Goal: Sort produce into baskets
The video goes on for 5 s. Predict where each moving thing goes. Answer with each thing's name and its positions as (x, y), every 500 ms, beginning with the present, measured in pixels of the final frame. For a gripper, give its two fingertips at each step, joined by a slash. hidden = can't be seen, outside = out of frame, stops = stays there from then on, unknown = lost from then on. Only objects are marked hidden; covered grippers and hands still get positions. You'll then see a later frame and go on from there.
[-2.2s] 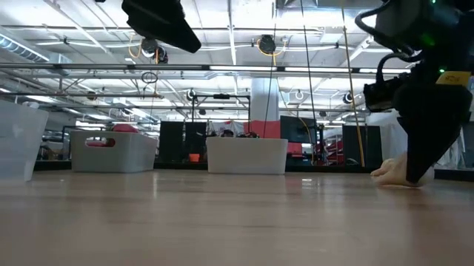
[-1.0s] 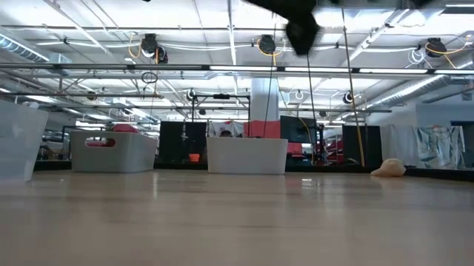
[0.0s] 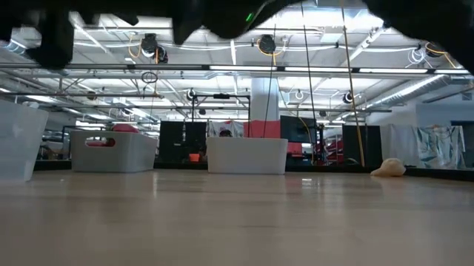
beige ginger-like produce: (390, 168) (390, 168) (390, 168) (390, 168) (390, 168) (390, 168) (390, 168) (389, 167) (388, 166) (387, 164) (368, 147)
robot's left gripper: (136, 23)/(125, 10) (138, 22)/(126, 7) (129, 27)/(118, 12) (122, 26)/(111, 9) (119, 18)/outside (133, 10)/outside (135, 9)/outside (138, 7)/outside (139, 7)/outside (145, 19)/(141, 9) (132, 37)/(118, 27)
robot's right gripper: outside outside outside/(6, 80) (299, 58)/(293, 79) outside (374, 85)/(383, 83) (368, 128)/(379, 125) (379, 160)/(387, 156) (395, 177)/(399, 172) (397, 172)/(400, 171) (381, 153)/(388, 162)

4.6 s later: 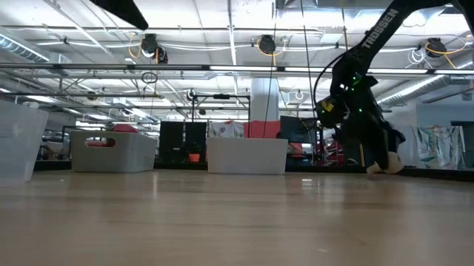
beige ginger-like produce: (387, 164) (364, 143) hidden hidden hidden (7, 160) stops
robot's left gripper: (146, 26)/(142, 18) (131, 31)/(115, 20) (152, 52)/(151, 54) (133, 80)/(135, 85) (127, 78)/(128, 83) (126, 71)/(128, 75) (119, 58)/(121, 59) (109, 88)/(110, 90) (184, 33)/(177, 5) (188, 83)/(186, 69) (187, 93)/(184, 78)
robot's right gripper: (391, 169)/(397, 171) (369, 147)/(374, 160) outside outside outside outside (170, 51)/(184, 85) outside outside outside outside

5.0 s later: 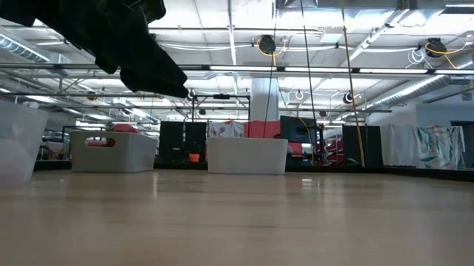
robot's left gripper: (187, 93)/(184, 78) (187, 93)/(183, 79) (181, 94)/(171, 75) (157, 111)/(150, 106) (119, 91)/(121, 86) (113, 91)/(115, 86) (113, 91)/(114, 86) (120, 81)/(121, 70) (168, 66)/(167, 49) (172, 54)/(167, 43) (163, 67)/(160, 56)
robot's right gripper: outside outside outside outside outside outside outside (193, 25)/(199, 40) (293, 25)/(290, 30) (313, 38)/(309, 52) (329, 88)/(321, 99)

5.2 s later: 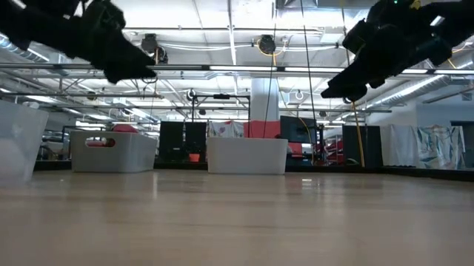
robot's left gripper: (157, 71)/(156, 59) (143, 93)/(143, 80) (140, 106)/(140, 89) (137, 104)/(138, 88) (134, 111)/(137, 98) stops
robot's right gripper: (327, 87)/(320, 96) (341, 109)/(337, 117) (359, 118)/(353, 124) (356, 117)/(354, 119) stops

